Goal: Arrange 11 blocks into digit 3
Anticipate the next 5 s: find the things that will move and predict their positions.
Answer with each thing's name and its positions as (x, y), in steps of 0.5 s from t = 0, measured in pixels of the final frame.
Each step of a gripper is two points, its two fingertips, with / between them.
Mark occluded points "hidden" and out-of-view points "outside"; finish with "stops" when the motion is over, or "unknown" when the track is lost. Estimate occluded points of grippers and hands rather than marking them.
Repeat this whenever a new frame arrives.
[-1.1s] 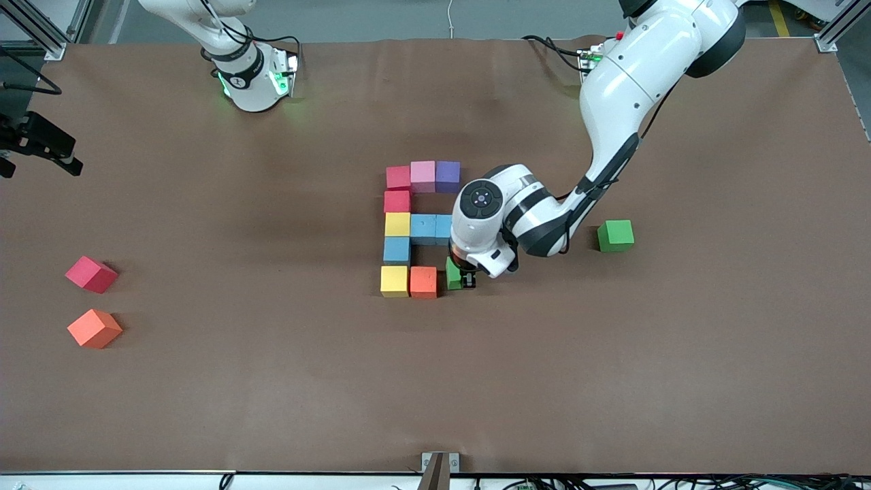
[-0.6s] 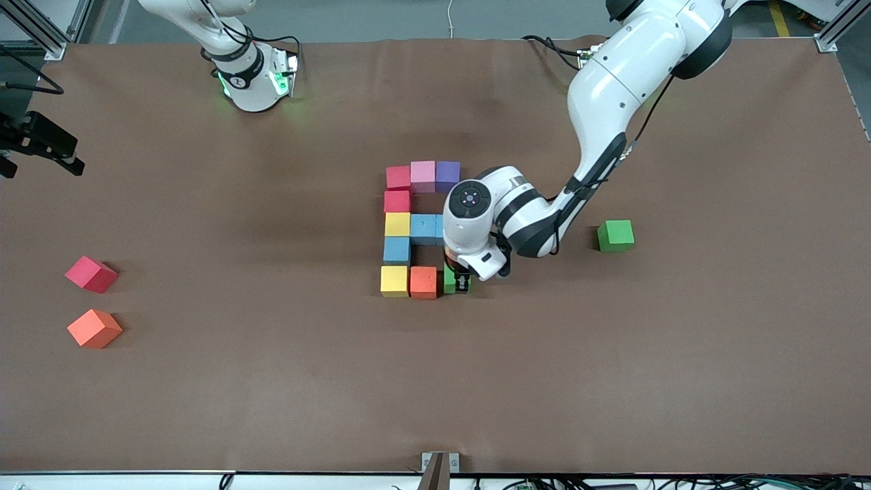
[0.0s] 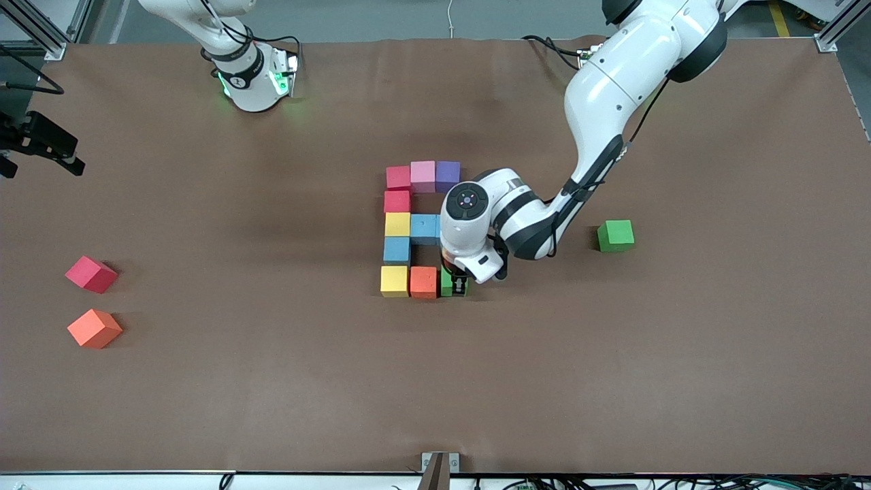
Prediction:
robot's left gripper: (459, 287)/(460, 266) (457, 289)/(458, 268) (455, 289)/(457, 268) (454, 289)/(455, 268) (452, 289)/(454, 268) (451, 290)/(453, 267) (449, 293)/(451, 260) (453, 299)/(455, 264) (506, 334)/(500, 293) (604, 369)/(590, 323) (655, 359)/(657, 314)

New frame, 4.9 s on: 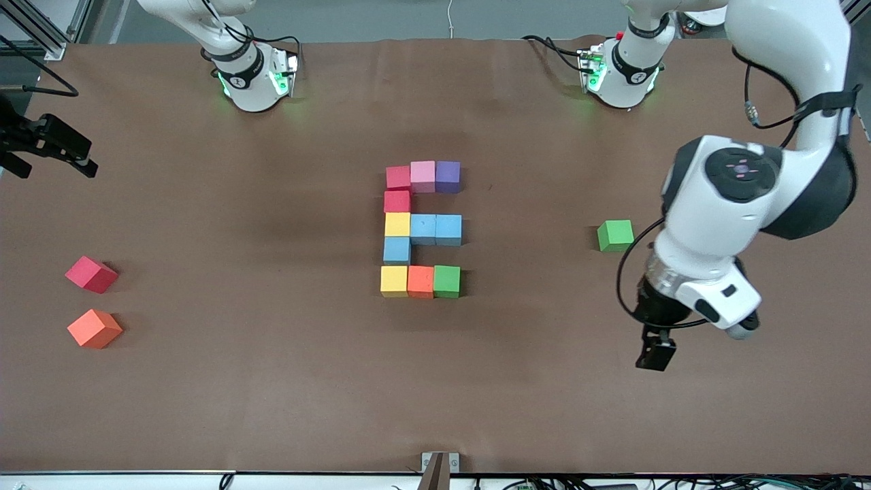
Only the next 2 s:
robot's left gripper: (642, 365)/(639, 319) (703, 324)/(725, 289) (755, 250)/(800, 229) (756, 204)/(810, 198) (744, 202)/(799, 200)

